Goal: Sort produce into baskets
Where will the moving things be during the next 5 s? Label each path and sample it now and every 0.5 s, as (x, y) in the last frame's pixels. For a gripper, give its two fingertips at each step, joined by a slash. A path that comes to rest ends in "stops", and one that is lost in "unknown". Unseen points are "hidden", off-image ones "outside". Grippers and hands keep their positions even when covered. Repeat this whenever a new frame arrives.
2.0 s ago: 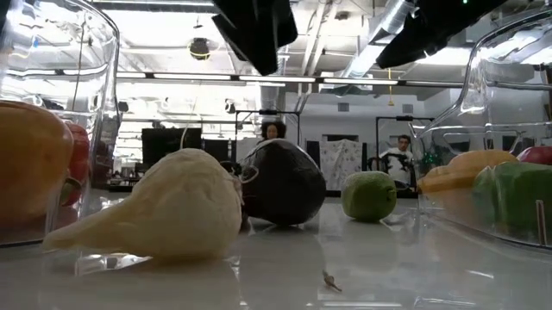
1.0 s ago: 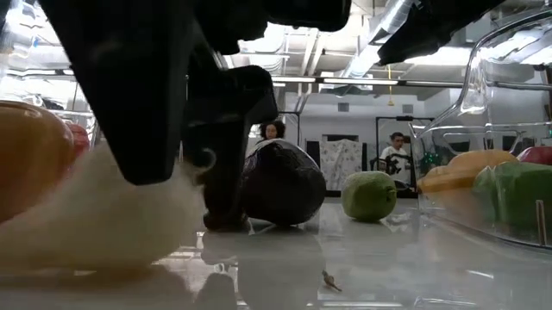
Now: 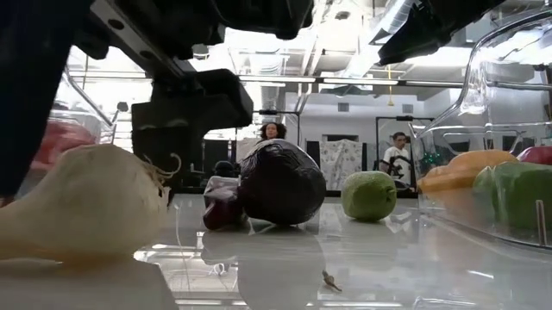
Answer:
white garlic bulb: (81, 209) (86, 210) (140, 158) (165, 34) (52, 39) (36, 114) (33, 131) (29, 131) (28, 131) (25, 134) (24, 135)
dark avocado: (282, 183) (282, 183) (282, 183) (282, 183) (282, 183) (282, 183) (282, 183) (282, 183) (282, 183) (283, 183) (301, 183)
robot's left gripper: (153, 222)/(9, 203) (157, 220)/(55, 213) (165, 215)/(113, 208) (198, 52)/(174, 14) (94, 62)/(56, 40) (37, 91)/outside (170, 114)/(157, 95) (245, 160)/(235, 154) (247, 149)/(201, 158) (256, 185)/(210, 200) (237, 198)/(214, 205)

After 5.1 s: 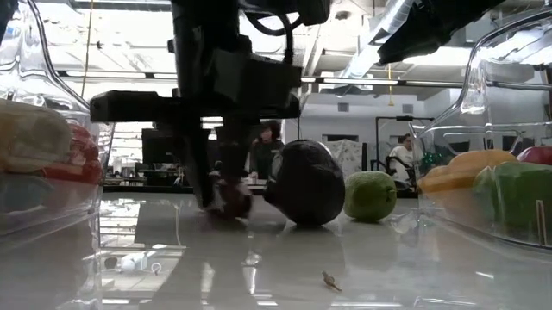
white garlic bulb: (24, 135) (17, 139) (9, 143) (3, 146) hidden hidden hidden hidden hidden hidden hidden
dark avocado: (305, 183) (295, 184) (285, 184) (277, 184) (271, 184) (239, 184) (208, 184) (206, 131) (160, 21) (47, 102) (25, 119)
red bell pepper: (53, 163) (49, 163) (45, 163) stops
robot's left gripper: (230, 198)/(208, 204) (181, 92)/(161, 86) (78, 58)/(48, 47) (33, 65)/outside (268, 94)/(264, 73) (304, 169)/(302, 159) (267, 203)/(255, 207) (244, 188)/(230, 190) (211, 54)/(197, 35) (86, 45)/(58, 12) (226, 68)/(226, 39)

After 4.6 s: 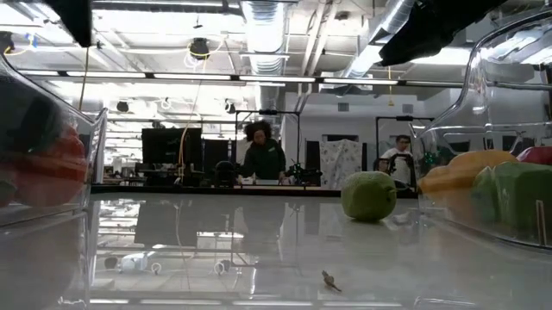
green lime: (368, 196) (368, 196) (368, 196) (369, 196) (371, 190) (389, 142) (417, 70) (448, 99) (448, 184) stops
yellow-orange produce: (473, 183) (473, 183) (473, 183) (473, 183) (473, 183) (473, 183) (473, 183) (477, 182) (499, 180) stops
robot's left gripper: (89, 46)/(58, 10) (258, 82)/(261, 61) (356, 136)/(370, 134) (372, 193)/(384, 196) (372, 189)/(377, 196) (356, 143)/(359, 147) (406, 76)/(414, 71) (448, 86)/(465, 79) (378, 76)/(392, 71) (290, 54)/(296, 46) (221, 60)/(223, 49)
robot's right gripper: (380, 55)/(383, 64) (381, 56)/(383, 65) (379, 57)/(383, 65) (379, 56)/(382, 64) (377, 54)/(381, 62) (378, 36)/(381, 50) (385, 41)/(389, 53) (384, 42)/(388, 52) (394, 44)/(396, 55) (411, 41)/(405, 60) (412, 58)/(410, 77)

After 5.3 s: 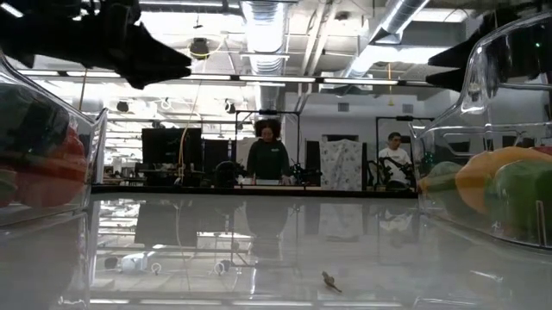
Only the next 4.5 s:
robot's left gripper: (192, 71)/(193, 63) (160, 87)/(157, 77) (147, 89)/(132, 78) (151, 88)/(140, 85) stops
robot's right gripper: (425, 61)/(423, 80) (432, 63)/(427, 83) (426, 77)/(421, 100) (424, 83)/(421, 103) stops

